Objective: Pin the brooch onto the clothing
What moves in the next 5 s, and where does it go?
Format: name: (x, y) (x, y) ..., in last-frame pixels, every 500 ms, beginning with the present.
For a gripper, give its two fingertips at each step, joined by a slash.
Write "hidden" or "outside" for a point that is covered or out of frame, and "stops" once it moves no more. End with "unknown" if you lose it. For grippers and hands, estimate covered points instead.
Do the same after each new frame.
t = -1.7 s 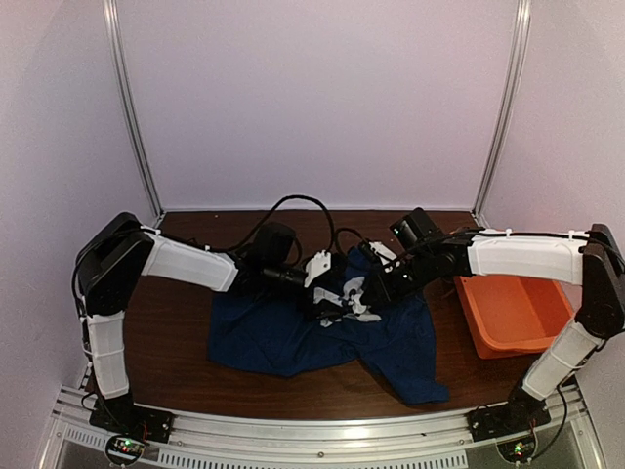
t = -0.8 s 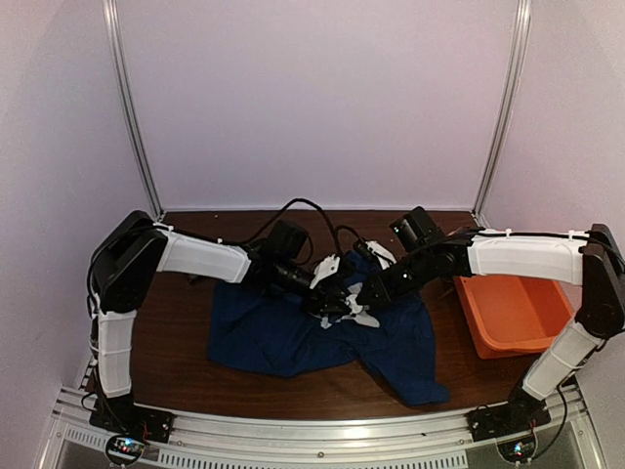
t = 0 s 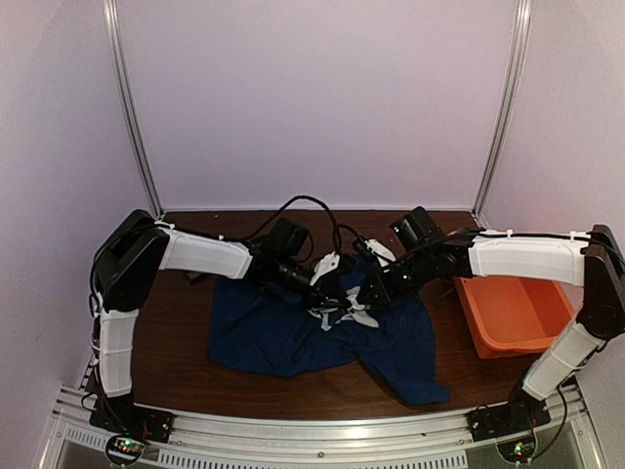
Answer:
robot's right gripper: (358, 300)/(360, 299) (364, 294)/(373, 288) (368, 282)/(377, 274) (361, 287)/(368, 281) (356, 293)/(361, 289) (356, 298)/(358, 295) (356, 297)/(357, 297) stops

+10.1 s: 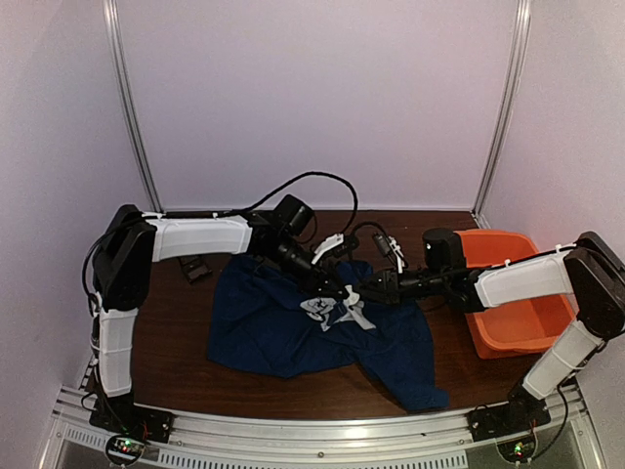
round grey and yellow brooch: (353, 298) (353, 299) (355, 297) hidden hidden (337, 304) stops
robot's left gripper: (346, 295)/(346, 297) (346, 297)/(346, 302) (334, 278)/(339, 294) (268, 246)/(293, 255) (254, 257)/(281, 260) (255, 255)/(282, 258) stops
robot's right gripper: (354, 288)/(354, 288) (354, 290)/(354, 290) (356, 290)/(356, 290) (348, 285)/(348, 285) (329, 304)/(336, 296) (326, 296)/(357, 263) (357, 267)/(392, 245) (366, 255)/(402, 241) (368, 256)/(404, 243) (372, 256)/(408, 245) (375, 260)/(411, 250)

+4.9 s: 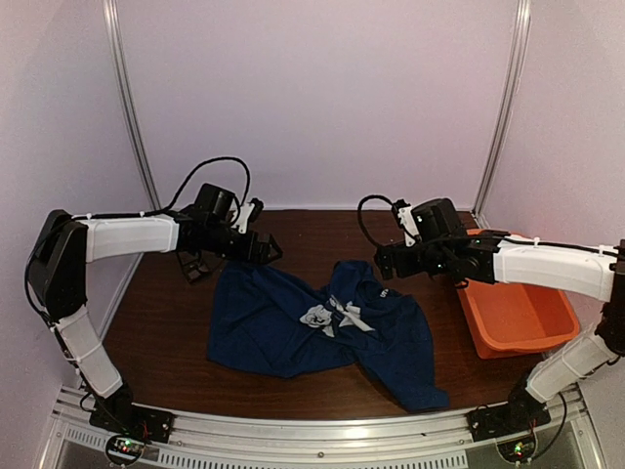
navy printed T-shirt: (326, 328) (326, 328) (326, 328) (326, 328) (326, 328) (326, 326) (327, 325) (328, 323) (322, 301) (326, 276) (336, 260)
round grey and yellow brooch: (337, 304) (337, 304) (337, 304) (337, 304) (337, 303) (338, 302) (338, 302) (339, 299) (345, 285) (344, 269) hidden
round light blue brooch: hidden hidden hidden hidden hidden hidden hidden hidden (306, 308) (307, 273) (318, 271)
robot's left gripper: (254, 252)/(281, 254) (244, 254)/(273, 259) (238, 260)/(269, 266) (232, 267)/(263, 275) (222, 266)/(253, 273) (227, 250)/(257, 256) (234, 262)/(253, 267) (243, 261)/(243, 261) (232, 210)/(233, 210) (217, 184)/(218, 184) (202, 179)/(203, 179)
robot's right gripper: (376, 258)/(411, 249) (373, 276)/(407, 266) (358, 281)/(389, 273) (359, 288)/(377, 284) (373, 279)/(373, 279) (382, 265)/(382, 265) (386, 260)/(386, 260) (397, 256)/(398, 256) (415, 239)/(415, 239) (440, 205)/(440, 205) (468, 184)/(468, 184)

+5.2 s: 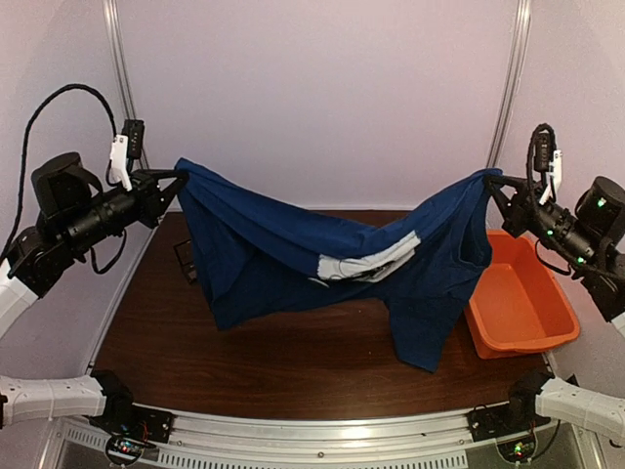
navy printed T-shirt: (337, 261) (333, 285) (330, 296) (328, 289) stops
robot's left gripper: (186, 174)/(186, 174) (238, 218)/(238, 218) (248, 237)/(248, 237) (236, 216)/(250, 218) (217, 207)/(251, 211) (204, 212)/(240, 219) (210, 221)/(242, 232) (202, 210)/(234, 220) (199, 211)/(231, 220) (187, 202)/(222, 210) (180, 199)/(216, 206)
robot's right gripper: (483, 178)/(483, 178) (433, 217)/(433, 217) (416, 219)/(416, 219) (408, 217)/(428, 213) (417, 209)/(455, 204) (448, 226)/(487, 222) (456, 238)/(494, 232) (459, 231)/(498, 225) (470, 226)/(510, 222) (483, 211)/(524, 210) (486, 211)/(527, 210)

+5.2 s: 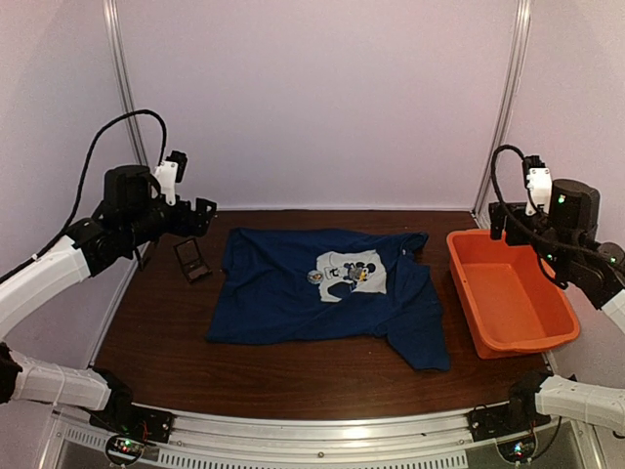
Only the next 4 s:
robot's left gripper: (178, 199)/(214, 206) (169, 178)/(206, 185) (160, 177)/(196, 184) (155, 171)/(190, 176) (157, 170)/(192, 176) (161, 171)/(195, 177) (165, 182)/(199, 188) stops
robot's right gripper: (489, 206)/(531, 205) (488, 199)/(531, 198) (483, 198)/(525, 196) (492, 175)/(534, 177) (487, 182)/(529, 184) (485, 188)/(526, 189) (490, 183)/(531, 185) stops

